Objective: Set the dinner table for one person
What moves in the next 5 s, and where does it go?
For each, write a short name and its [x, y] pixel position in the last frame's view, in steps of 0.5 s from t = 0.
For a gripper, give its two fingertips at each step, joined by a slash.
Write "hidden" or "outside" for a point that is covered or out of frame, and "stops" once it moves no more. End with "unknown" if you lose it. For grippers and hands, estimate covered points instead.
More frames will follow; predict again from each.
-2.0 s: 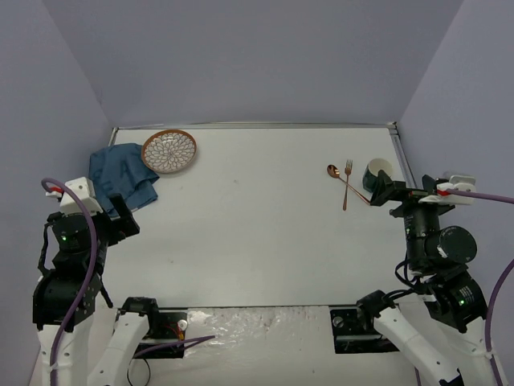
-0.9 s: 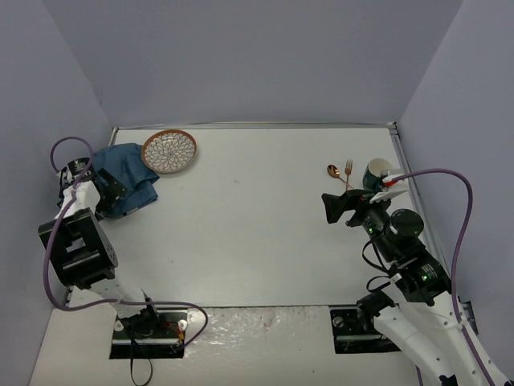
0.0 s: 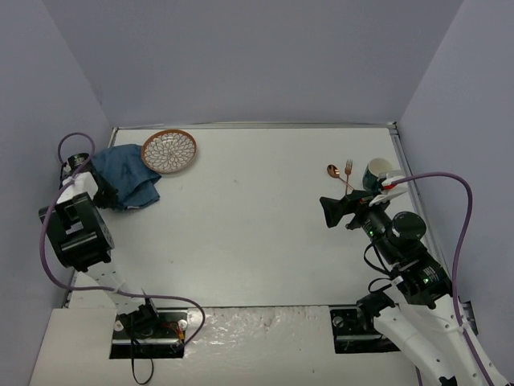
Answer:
blue letter-print placemat: [124, 178] [137, 168] [226, 164] [246, 214] [249, 220] [249, 220] [251, 227] [254, 239] stops
robot's left gripper: [115, 204]/[115, 204] [139, 120]/[139, 120] [218, 117]/[218, 117] [259, 237]/[262, 239] [206, 211]/[232, 213] [206, 215]/[225, 210] [222, 202]/[222, 202] [206, 234]/[221, 232] [188, 196]/[210, 192] [191, 194]/[209, 194] [201, 197]/[213, 197]
robot's right gripper: [321, 198]/[349, 192] [310, 196]/[337, 190] [310, 189]/[337, 183] [317, 187]/[346, 186] [286, 187]/[312, 185] [270, 184]/[285, 181] [261, 183]/[274, 180] [243, 189]/[255, 182] [249, 197]/[261, 190] [262, 195]/[276, 187] [265, 198]/[280, 190]

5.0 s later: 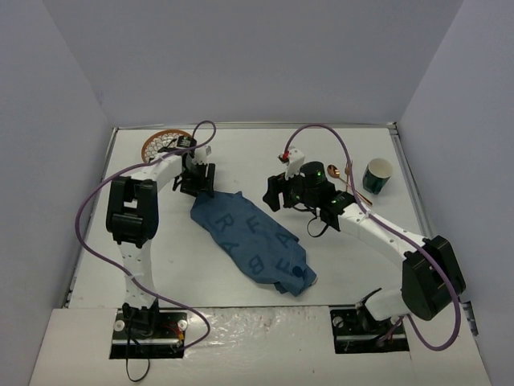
blue letter-print placemat: [255, 240] [255, 240] [256, 237] [258, 237] [259, 237] [265, 231] [277, 220] [280, 223] [280, 224] [266, 200] [249, 173]
robot's left gripper: [201, 197]/[213, 197] [208, 196]/[208, 196] [221, 176]/[221, 176] [225, 175]/[225, 175] [230, 175]/[230, 175] [226, 163]/[238, 174] [201, 169]/[227, 175] [218, 200]/[240, 200] [236, 197]/[243, 196] [228, 180]/[228, 180] [156, 178]/[156, 178]
robot's right gripper: [264, 198]/[279, 190] [266, 199]/[281, 191] [255, 193]/[271, 178] [241, 186]/[251, 164] [232, 191]/[239, 173] [244, 177]/[244, 177] [286, 167]/[286, 167] [291, 173]/[291, 173] [291, 175]/[291, 175] [296, 167]/[296, 167] [325, 146]/[325, 146]

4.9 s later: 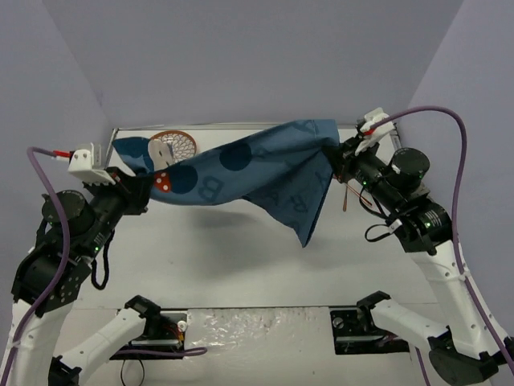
blue letter-print placemat: [247, 170] [257, 195] [256, 204] [255, 206] [255, 206] [256, 207] [247, 212] [242, 213] stops
robot's left gripper: [157, 175]/[157, 175] [166, 181]/[166, 181] [183, 181]/[192, 178] [169, 187]/[195, 180] [177, 221]/[195, 214] [187, 226]/[187, 226] [172, 227]/[173, 227] [162, 231]/[187, 218] [171, 274]/[195, 260] [179, 281]/[201, 268] [190, 256]/[194, 253]
robot's right gripper: [324, 146]/[324, 146] [319, 130]/[319, 130] [297, 146]/[297, 146] [294, 149]/[294, 149] [293, 148]/[293, 148] [291, 147]/[291, 147] [286, 149]/[286, 149] [280, 144]/[299, 138] [296, 169]/[321, 169] [297, 199]/[320, 203] [297, 199]/[320, 204]

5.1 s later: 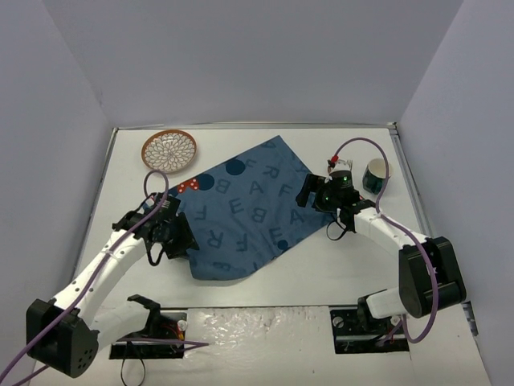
robot's left gripper: [188, 253]/[195, 250] [174, 260]/[195, 250] [193, 245]/[208, 240] [188, 246]/[201, 239] [186, 240]/[207, 233] [185, 275]/[206, 268] [185, 275]/[206, 267] [187, 247]/[209, 238] [188, 265]/[209, 257] [188, 265]/[208, 256] [168, 204]/[191, 188]
robot's right gripper: [297, 199]/[320, 203] [299, 198]/[322, 202] [297, 197]/[319, 202] [312, 195]/[332, 203] [292, 187]/[314, 192] [278, 184]/[299, 186] [282, 177]/[302, 179] [292, 174]/[313, 179] [310, 201]/[330, 210] [318, 198]/[338, 208] [318, 167]/[341, 172]

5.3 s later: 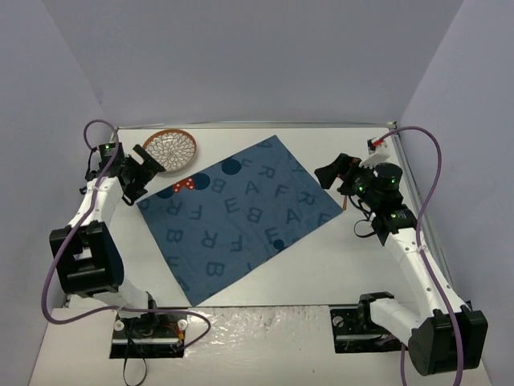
floral plate with brown rim: [169, 151] [169, 151] [169, 151] [172, 148] [177, 138] [221, 159] [248, 187] [247, 202] [246, 206] [243, 205] [241, 206]
robot's left gripper: [148, 191]/[164, 171] [149, 182]/[158, 162] [153, 169]/[158, 157] [159, 165]/[159, 165] [161, 164]/[162, 164] [198, 158]/[198, 158] [230, 198]/[230, 198] [226, 208]/[226, 208] [225, 214]/[225, 214] [222, 212]/[222, 212] [221, 215]/[221, 215]
robot's right gripper: [316, 172]/[338, 175] [313, 182]/[334, 183] [313, 184]/[335, 185] [314, 185]/[336, 186] [314, 185]/[336, 185] [314, 187]/[336, 187] [314, 190]/[336, 190] stops

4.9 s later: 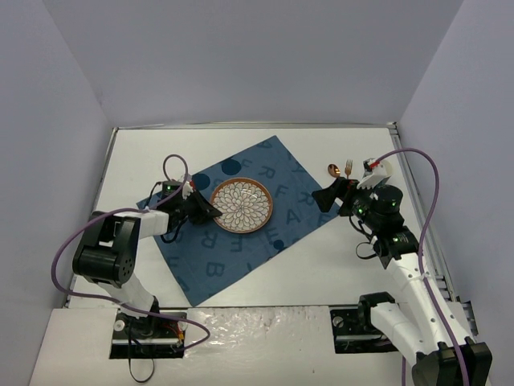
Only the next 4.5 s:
dark green mug: [377, 175] [377, 175] [377, 175] hidden hidden [377, 175] [377, 175] [361, 157] [318, 128] [280, 128]
robot's left gripper: [221, 214]/[221, 214] [220, 217]/[224, 213] [195, 209]/[215, 196] [156, 202]/[185, 196] [149, 213]/[178, 209] [146, 213]/[176, 209] [146, 213]/[175, 208] [147, 214]/[176, 210] [144, 214]/[173, 209] [143, 214]/[172, 209]
robot's right gripper: [313, 193]/[335, 194] [313, 195]/[335, 195] [327, 187]/[353, 192] [350, 176]/[378, 185] [363, 184]/[387, 191] [368, 184]/[384, 189] [376, 183]/[378, 184] [374, 176]/[376, 177] [317, 132]/[319, 131] [283, 138]/[285, 137]

